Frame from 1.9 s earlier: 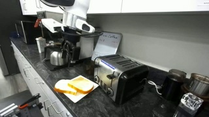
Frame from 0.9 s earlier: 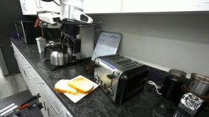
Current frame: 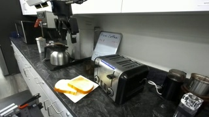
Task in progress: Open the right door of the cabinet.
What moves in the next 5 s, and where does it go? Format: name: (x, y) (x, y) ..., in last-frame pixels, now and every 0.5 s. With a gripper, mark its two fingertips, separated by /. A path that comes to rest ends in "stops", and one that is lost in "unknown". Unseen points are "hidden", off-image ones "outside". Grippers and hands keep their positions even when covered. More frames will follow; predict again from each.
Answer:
black robot gripper: (63, 39)/(74, 42) (64, 18)/(77, 19) (64, 15)/(78, 17) (66, 9)/(80, 9) outside outside outside outside outside outside outside

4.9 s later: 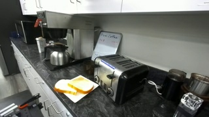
white cabinet door: (99, 6) (99, 6) (99, 6) (99, 6) (99, 6) (99, 6) (99, 6) (98, 6) (96, 6) stops

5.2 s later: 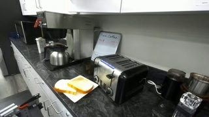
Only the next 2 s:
white cabinet door: (95, 6) (95, 6) (93, 6) (91, 5) (89, 5)

